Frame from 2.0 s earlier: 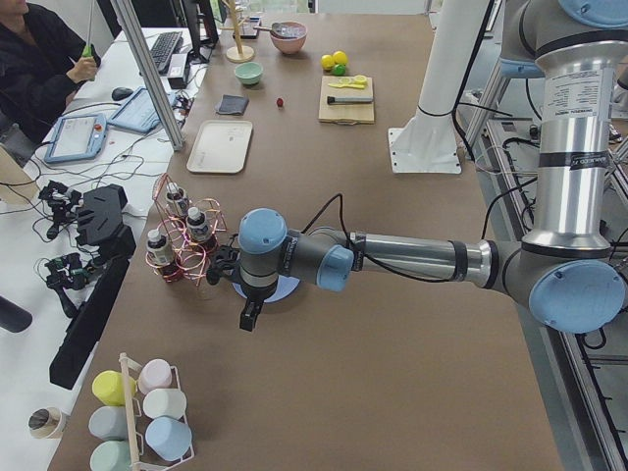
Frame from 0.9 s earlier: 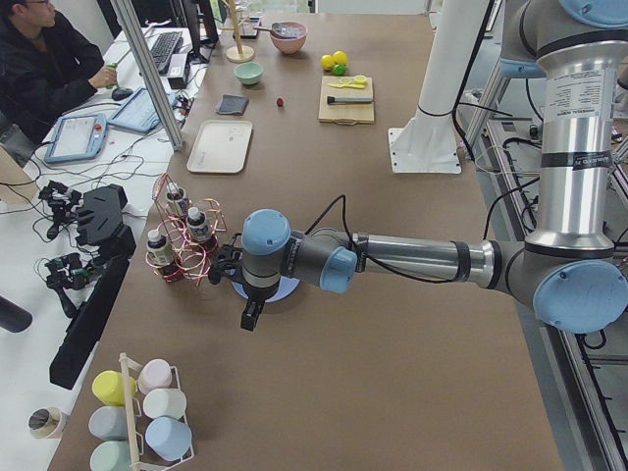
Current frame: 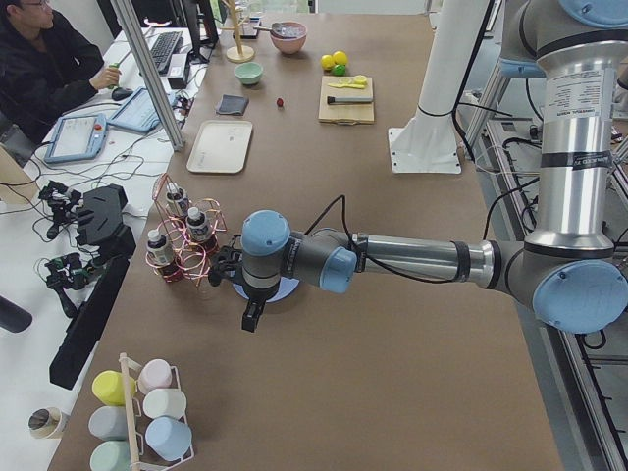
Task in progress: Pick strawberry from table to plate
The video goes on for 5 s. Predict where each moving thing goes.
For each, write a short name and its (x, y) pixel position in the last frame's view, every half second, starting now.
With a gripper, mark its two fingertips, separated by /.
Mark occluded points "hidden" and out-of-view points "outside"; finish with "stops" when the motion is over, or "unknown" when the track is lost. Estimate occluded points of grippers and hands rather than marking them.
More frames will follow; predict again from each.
robot's left gripper: (252, 326)/(265, 293) (253, 327)/(266, 295) (253, 327)/(266, 295) (253, 326)/(266, 294) (253, 326)/(266, 294) (251, 325)/(264, 293) (247, 322)/(261, 290) (232, 307)/(251, 280) (229, 303)/(248, 277) (226, 297)/(245, 272) (236, 303)/(251, 277)
robot's right gripper: (310, 6)/outside (310, 6)/outside (310, 6)/outside (311, 6)/outside (311, 6)/outside (310, 6)/outside (311, 3)/outside (308, 3)/outside (306, 7)/outside (296, 12)/(296, 5) (291, 23)/(291, 16)

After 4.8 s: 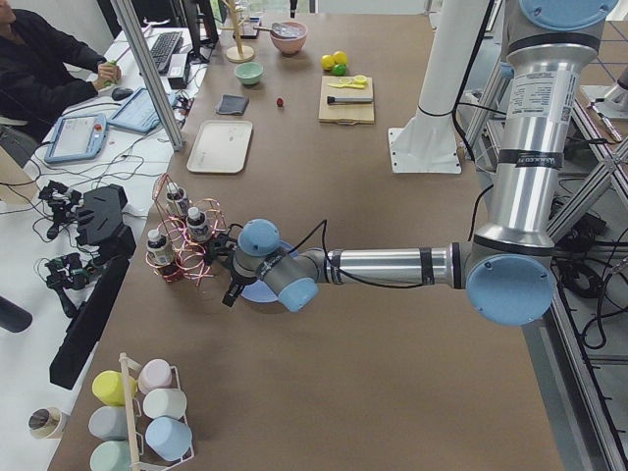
blue plate: (267, 272) (267, 271) (267, 270) (268, 269) (268, 267) (269, 253) (269, 238) (273, 219) (288, 177) (301, 147) (311, 137)
robot's left gripper: (230, 300)/(246, 274) (244, 306)/(256, 281) (251, 308)/(259, 283) (255, 301)/(256, 294) (254, 300)/(256, 294) (256, 290)/(256, 290) (259, 270)/(259, 270) (262, 247)/(262, 247) (277, 208)/(277, 207) (297, 171)/(297, 170) (314, 157)/(314, 157)
robot's right gripper: (292, 18)/(292, 11) (290, 30)/(291, 23) stops

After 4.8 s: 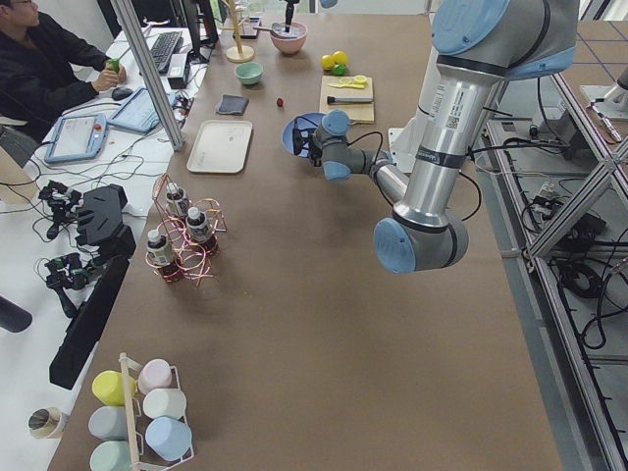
blue plate: (309, 135) (315, 141) (319, 144) stops
small red strawberry: (280, 102) (280, 102) (280, 102) (280, 102) (280, 102) (280, 102) (280, 102) (279, 102) (277, 101) (276, 100) (294, 113)
robot's left gripper: (309, 159)/(309, 158) (317, 159)/(317, 159) (319, 165)/(318, 155) (302, 169)/(301, 147) (282, 179)/(286, 157) (269, 193)/(277, 173) (265, 198)/(273, 177) (266, 200)/(273, 179) (265, 203)/(273, 181) (264, 207)/(271, 185) (256, 214)/(265, 192)
robot's right gripper: (287, 33)/(288, 26) (287, 35)/(287, 28) (288, 43)/(287, 36) (282, 64)/(281, 56) (281, 83)/(282, 74) (280, 94)/(280, 84) (280, 102)/(280, 92) (279, 105)/(280, 99) (274, 103)/(274, 99) (274, 100)/(274, 97) (295, 111)/(295, 108)

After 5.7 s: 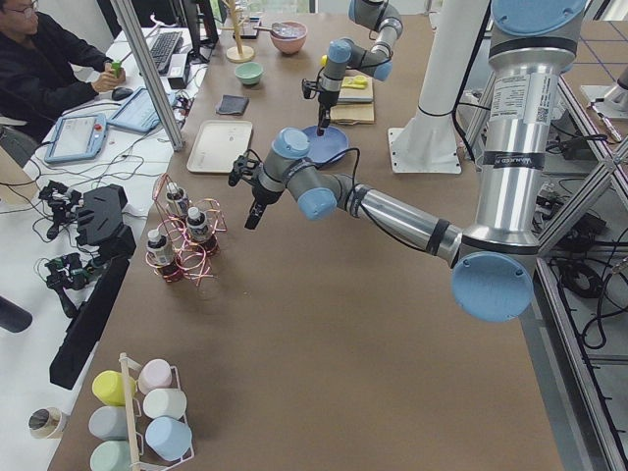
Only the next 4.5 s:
small red strawberry: (320, 132) (320, 139) (321, 144) stops
robot's left gripper: (247, 230)/(257, 207) (245, 235)/(256, 212) (244, 236)/(255, 214) (243, 237)/(254, 214) (243, 237)/(254, 215) (238, 242)/(251, 220) (235, 261)/(248, 236) (228, 294)/(245, 268) (239, 322)/(254, 291) (248, 330)/(260, 298)
robot's right gripper: (321, 136)/(320, 132) (322, 142)/(321, 138) (320, 146)/(319, 141) (319, 147)/(318, 141) (318, 141)/(317, 128) (314, 113)/(315, 100) (296, 68)/(295, 55) (297, 29)/(295, 18) (309, 9)/(307, 0) (311, 4)/outside

